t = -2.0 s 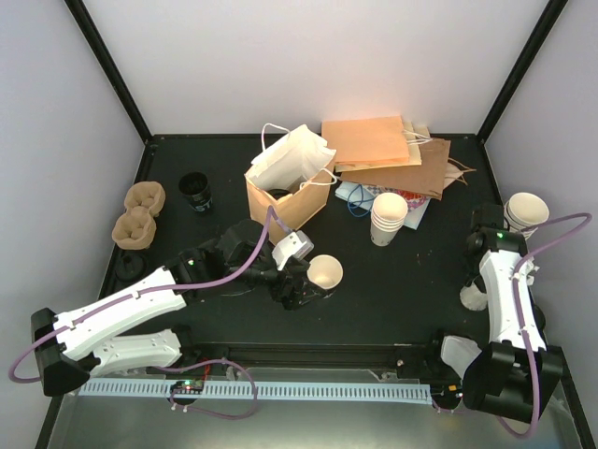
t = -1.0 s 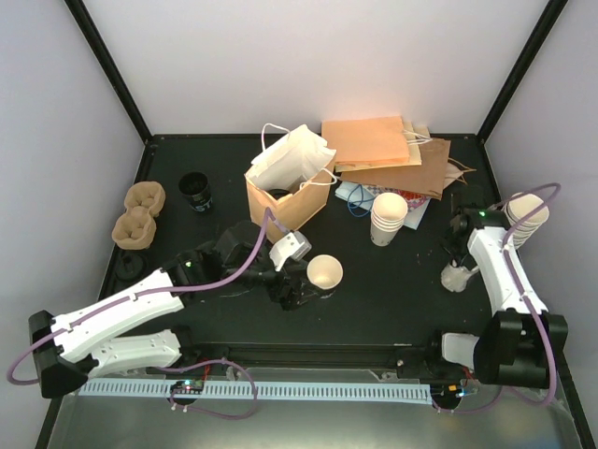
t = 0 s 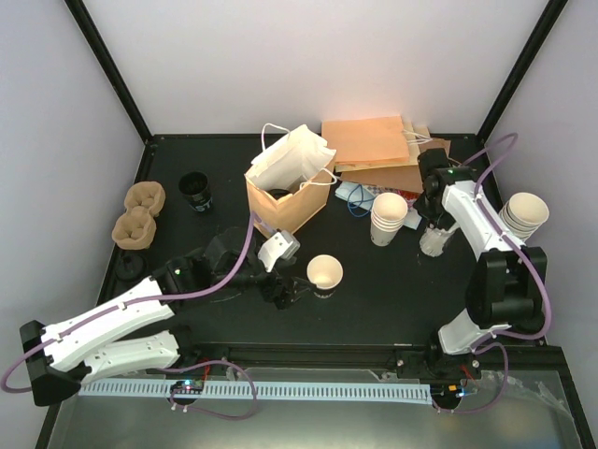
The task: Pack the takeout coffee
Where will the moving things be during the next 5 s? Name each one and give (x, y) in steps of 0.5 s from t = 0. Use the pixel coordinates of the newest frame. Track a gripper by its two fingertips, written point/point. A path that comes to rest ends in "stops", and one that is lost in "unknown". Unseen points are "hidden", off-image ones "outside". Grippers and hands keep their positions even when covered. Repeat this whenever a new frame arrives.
robot's right gripper: (433, 217)/(440, 222) (424, 214)/(436, 221) (418, 208)/(441, 224) (457, 233)/(478, 255) (509, 287)/(509, 287) (540, 319)/(540, 319) (555, 349)/(555, 349) (545, 359)/(545, 359) (538, 346)/(538, 346) (533, 328)/(533, 329) (528, 319)/(528, 319)

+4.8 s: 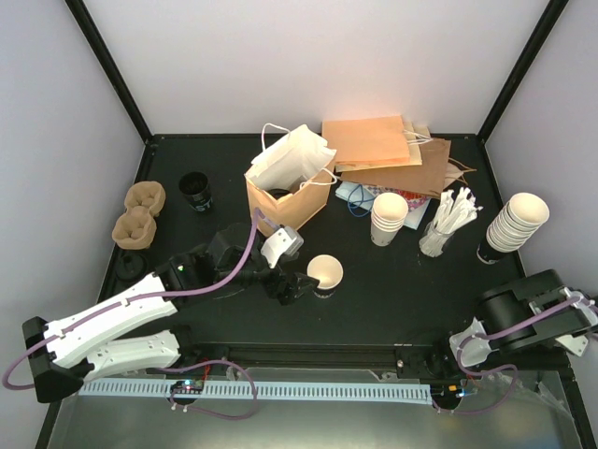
stack of black lids: hidden (493, 291) (485, 285) (462, 283) (448, 283) (443, 283) stops
black coffee lid: hidden (498, 287) (490, 282) (466, 278) (452, 278) (447, 278) stops
robot's left gripper: (298, 255)/(318, 283) (299, 255)/(319, 283) (299, 255)/(319, 282) (298, 255)/(317, 282) (292, 257)/(311, 285) (287, 254)/(308, 282) (285, 255)/(306, 283) (281, 258)/(302, 284) stops
robot's right gripper: (530, 322)/(530, 322) (525, 306)/(525, 306) (512, 290)/(512, 291) (488, 282)/(488, 282) (476, 280)/(476, 280) (486, 273)/(486, 274) (455, 254)/(462, 263) (439, 268)/(450, 280) (439, 261)/(448, 272) (437, 260)/(443, 266) (434, 262)/(439, 266)

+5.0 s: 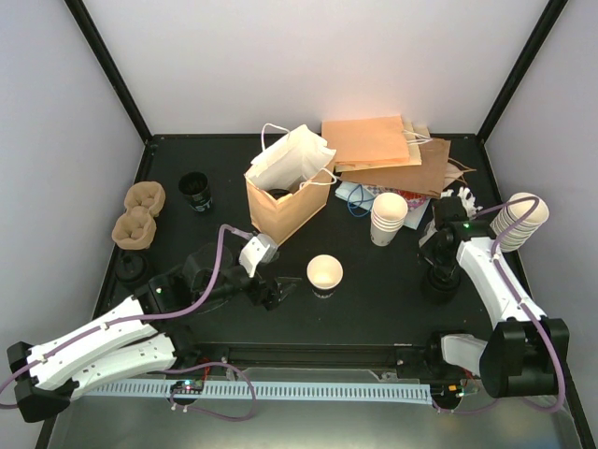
black coffee lid: (445, 278) (448, 276) (452, 270) (450, 274) (446, 263) (362, 256) (325, 265) (324, 271) stops
robot's left gripper: (279, 255)/(301, 281) (275, 255)/(298, 281) (275, 255)/(297, 281) (275, 255)/(297, 282) (275, 255)/(297, 282) (263, 249)/(288, 266) (254, 254)/(279, 263) (256, 259)/(280, 267) (258, 261)/(282, 268) stops
robot's right gripper: (434, 262)/(438, 266) (438, 265)/(440, 266) (444, 254)/(445, 255) (440, 264)/(442, 266) (442, 250)/(444, 251) (357, 248)/(359, 248) (308, 259)/(310, 258) (313, 267)/(315, 266) (314, 272)/(316, 271) stops

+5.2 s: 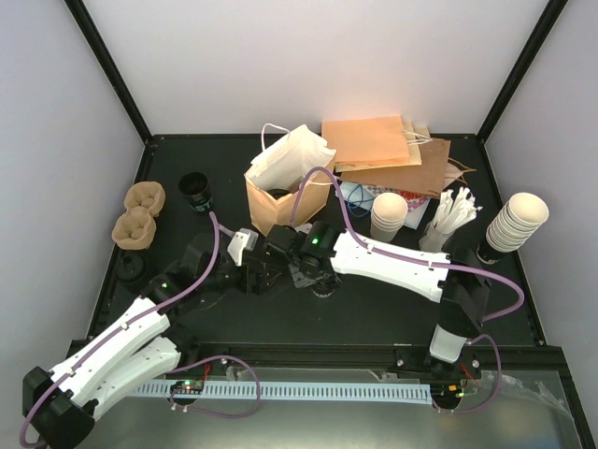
robot's left gripper: (261, 263)/(284, 271) (263, 265)/(285, 272) (264, 265)/(286, 272) (268, 263)/(288, 268) (275, 268)/(291, 269) (282, 267)/(294, 267) (289, 267)/(299, 267) (293, 268)/(302, 268) (294, 265)/(302, 265) (297, 266)/(303, 266) (300, 268)/(306, 268)
robot's right gripper: (312, 271)/(314, 271) (309, 272)/(313, 271) (304, 268)/(320, 262) (306, 270)/(343, 254) (304, 276)/(339, 259) (306, 272)/(336, 259) (307, 273)/(336, 261) (308, 273)/(335, 261) (309, 281)/(333, 265) stops

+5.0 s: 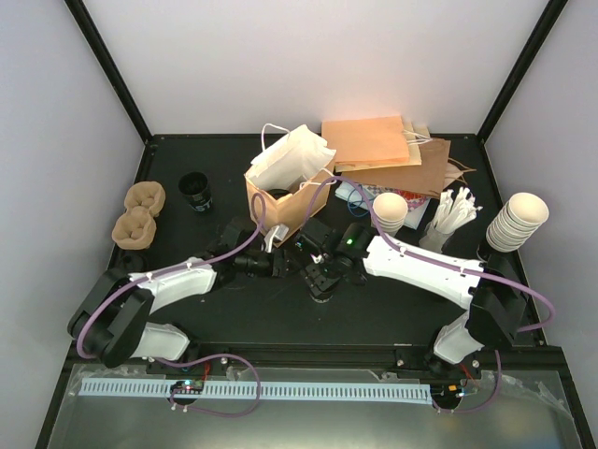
robot's left gripper: (300, 268)/(306, 268) (300, 268)/(307, 268) (304, 267)/(311, 267) (309, 264)/(316, 264) (314, 264)/(322, 263) (301, 267)/(313, 268) (304, 275)/(315, 276) (300, 275)/(313, 277) (310, 268)/(332, 281) (315, 264)/(345, 285) (315, 266)/(341, 285)
robot's right gripper: (309, 284)/(333, 266) (311, 284)/(333, 267) (310, 287)/(331, 268) (310, 288)/(331, 269) (311, 289)/(332, 270) (309, 292)/(330, 272) (308, 293)/(331, 270) (311, 282)/(339, 261) (344, 271)/(368, 266) (352, 279)/(367, 280) (344, 278)/(357, 278)

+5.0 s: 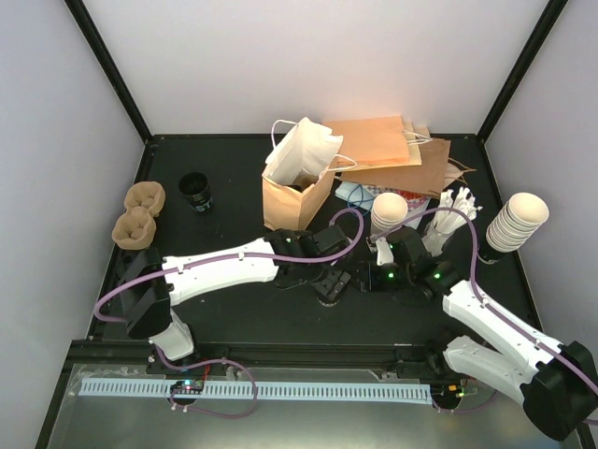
robot's left gripper: (315, 266)/(341, 285) (317, 268)/(342, 288) (319, 270)/(341, 288) (319, 270)/(341, 287) (319, 270)/(341, 287) (318, 269)/(340, 286) (317, 267)/(346, 289) (290, 232)/(323, 250) (227, 211)/(261, 214) (226, 214)/(258, 216) (224, 215)/(256, 217)
robot's right gripper: (344, 277)/(357, 278) (348, 274)/(360, 274) (345, 281)/(356, 282) (346, 280)/(355, 280) (344, 273)/(354, 274) (343, 268)/(355, 268) (352, 260)/(378, 255) (330, 267)/(361, 251) (315, 289)/(344, 265) (315, 290)/(343, 269) (314, 288)/(338, 270)

